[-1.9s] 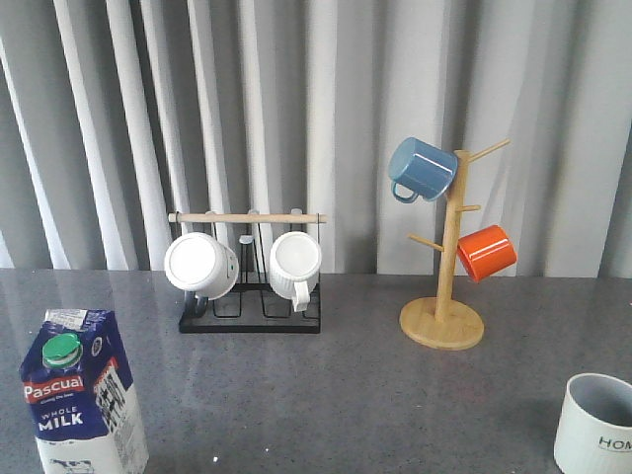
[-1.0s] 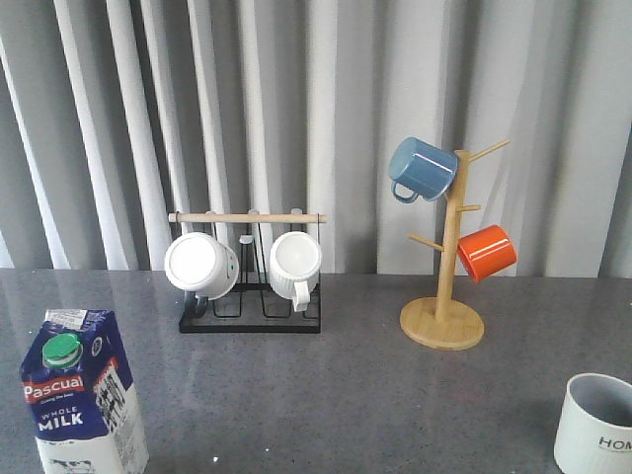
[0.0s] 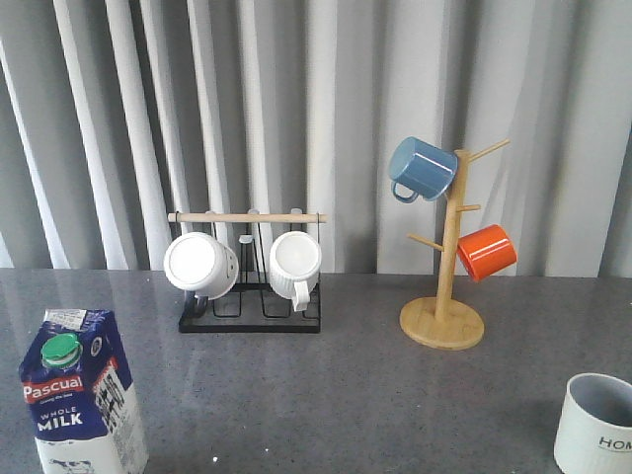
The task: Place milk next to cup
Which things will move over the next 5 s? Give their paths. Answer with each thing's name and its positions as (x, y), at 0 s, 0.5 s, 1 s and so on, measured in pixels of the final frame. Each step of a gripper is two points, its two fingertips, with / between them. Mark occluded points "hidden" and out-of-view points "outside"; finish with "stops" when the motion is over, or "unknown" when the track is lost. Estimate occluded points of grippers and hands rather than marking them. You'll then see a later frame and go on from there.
white HOME mug: (606, 428) (606, 428) (606, 428) (606, 428) (606, 428) (606, 428) (606, 428) (600, 423) (546, 419) (435, 421) (391, 424)
robot's right gripper: outside outside outside outside outside outside outside outside (539, 361)/(541, 361) (441, 403)/(442, 403) (435, 415)/(441, 415)

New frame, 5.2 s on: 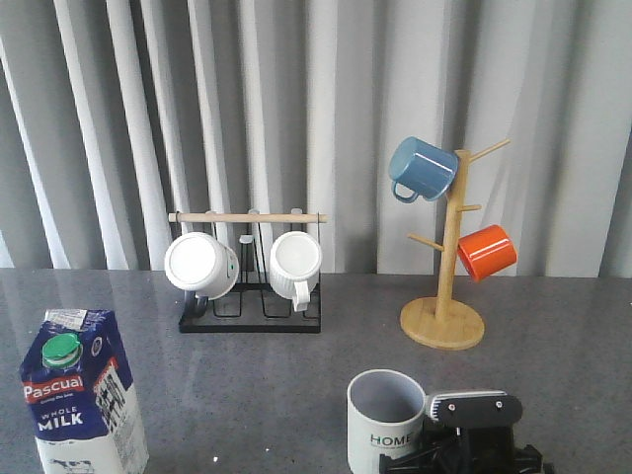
robot's left gripper: outside outside outside outside outside outside outside/(65, 301) (32, 342)/(101, 337) (45, 369)/(112, 364) (70, 384)/(114, 379) (74, 376)/(112, 373)
robot's right gripper: (430, 422)/(442, 421) (449, 439)/(470, 434) (556, 337)/(583, 329) outside stops

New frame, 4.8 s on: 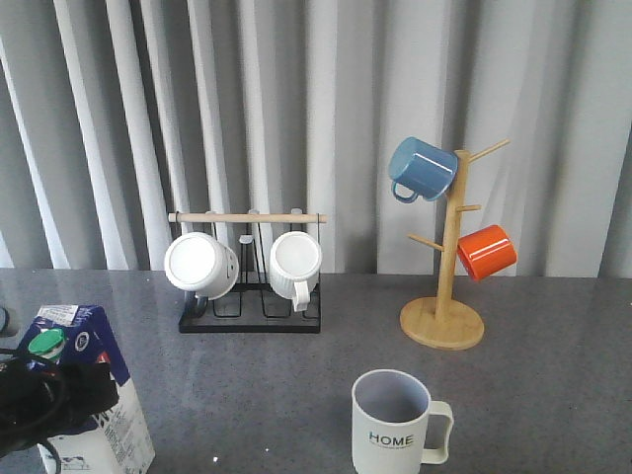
blue and white milk carton: (82, 395) (80, 385) (62, 324) (43, 276) (76, 290) (203, 337) (292, 359) (293, 378) (293, 392) (290, 391) (287, 389)
robot's left gripper: (74, 382)/(111, 376) (75, 367)/(112, 367) (39, 294)/(79, 291) outside/(38, 255) (17, 259)/(65, 255) (218, 317)/(262, 312) (285, 346)/(327, 341) (285, 366)/(325, 361) (288, 373)/(328, 369) (287, 372)/(327, 369) (263, 372)/(331, 368)

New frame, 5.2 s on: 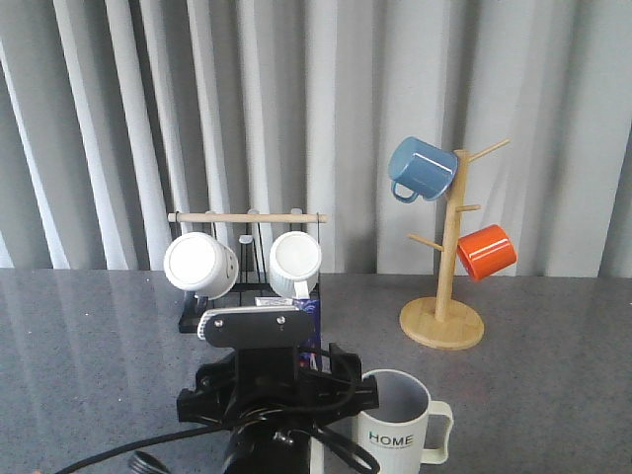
robot's left gripper: (263, 359)/(334, 353) (201, 192)/(229, 191) (128, 113)/(129, 113) (450, 284)/(451, 284) (24, 332)/(24, 332) outside outside outside outside stops

